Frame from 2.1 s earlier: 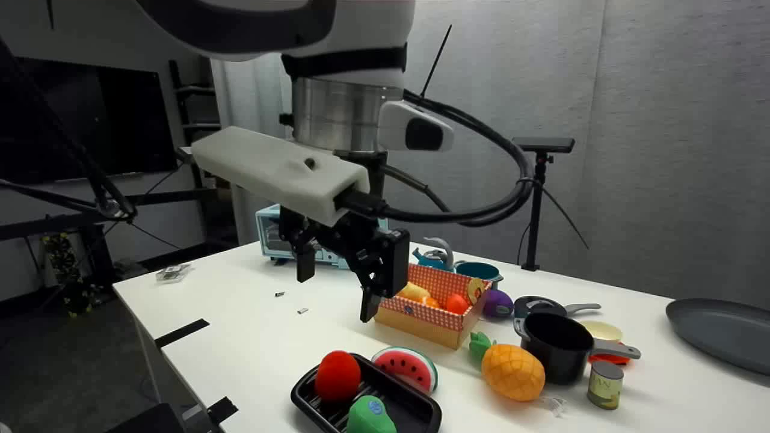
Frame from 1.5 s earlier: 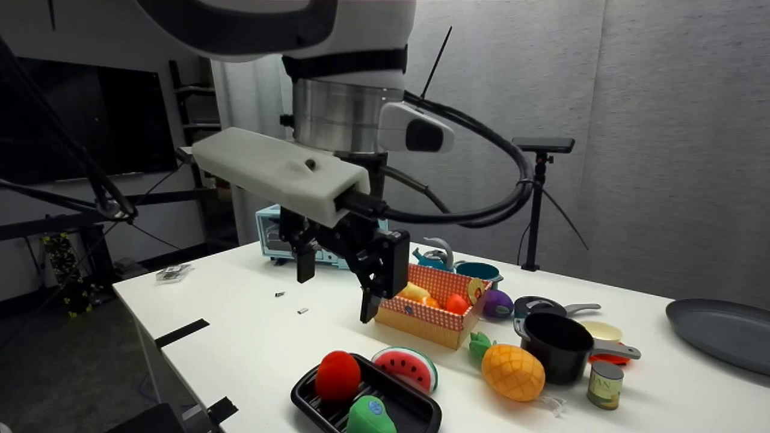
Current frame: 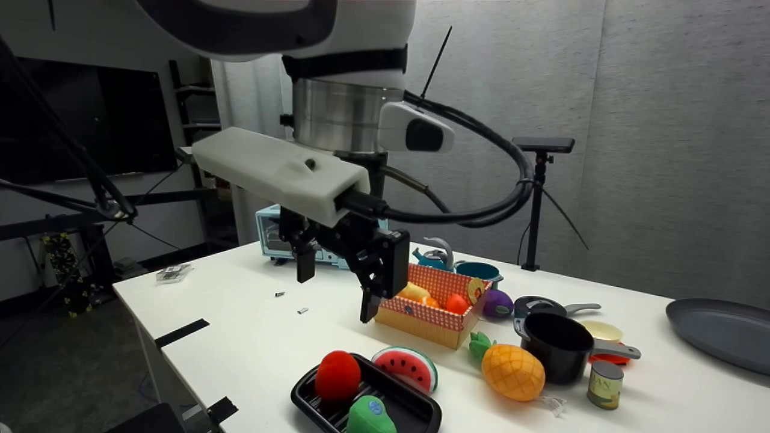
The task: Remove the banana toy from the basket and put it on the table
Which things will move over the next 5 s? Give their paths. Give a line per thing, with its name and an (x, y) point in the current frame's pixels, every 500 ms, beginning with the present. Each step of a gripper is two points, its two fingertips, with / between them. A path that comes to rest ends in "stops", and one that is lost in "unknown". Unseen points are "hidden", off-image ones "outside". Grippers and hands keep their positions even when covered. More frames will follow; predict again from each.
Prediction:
gripper: (367, 317)/(308, 283) (367, 317)/(308, 283) (367, 317)/(308, 283) (367, 317)/(308, 283) (369, 317)/(310, 283) (366, 331)/(310, 298) (377, 340)/(324, 315) (388, 338)/(338, 323) (393, 316)/(346, 308) (388, 292)/(345, 286) (381, 268)/(341, 259)

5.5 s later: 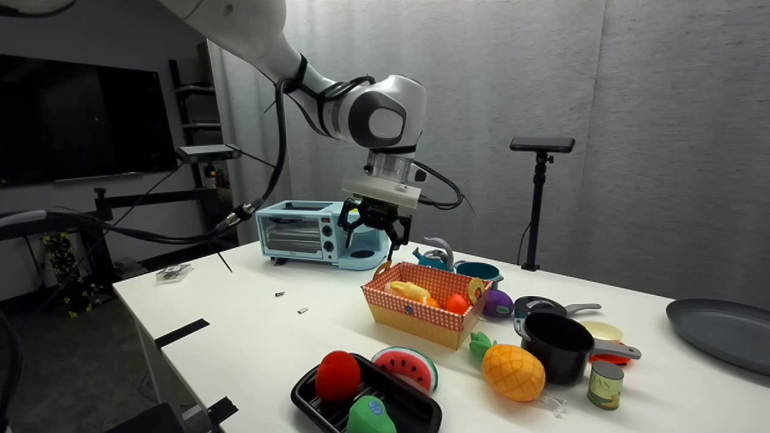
gripper: (388, 260)/(350, 249) (393, 262)/(357, 247) (397, 260)/(362, 245) (396, 264)/(361, 249) (410, 264)/(375, 251) (426, 282)/(391, 271) (429, 297)/(395, 288) (432, 290)/(400, 282) (437, 288)/(405, 281) (436, 292)/(404, 285) (432, 295)/(411, 290)

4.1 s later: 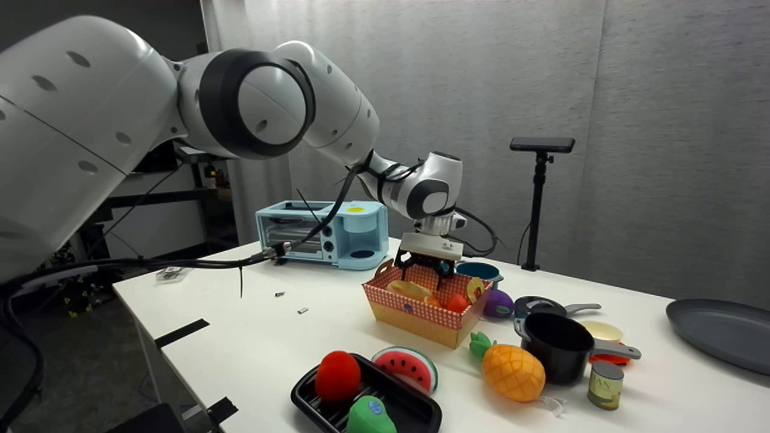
yellow plush banana: (410, 292) (411, 293) (412, 293) (412, 286) (409, 262) (406, 238) (420, 220) (449, 205) (478, 190) (502, 197) (523, 210)
gripper: (437, 289)/(405, 282) (436, 292)/(405, 285) (431, 296)/(414, 292) (425, 294)/(423, 293) (424, 271)/(422, 270) (414, 237)/(412, 237) (424, 204)/(422, 204) (469, 175)/(467, 175) (497, 172)/(495, 172) (512, 194)/(510, 194) (538, 200)/(535, 200)

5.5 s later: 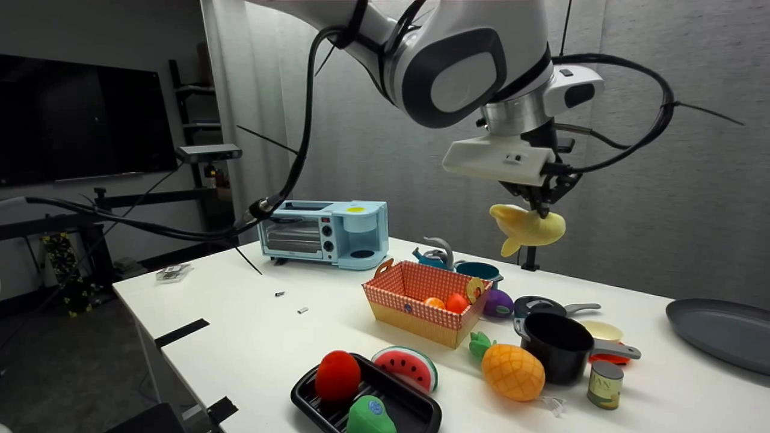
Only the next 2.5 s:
yellow plush banana: (528, 226) (543, 230) (552, 236) (551, 302) hidden hidden
gripper: (543, 217)/(540, 216) (560, 220)/(558, 219) (569, 225)/(566, 224) (582, 235)/(555, 226) (595, 240)/(540, 222) (595, 241)/(540, 224)

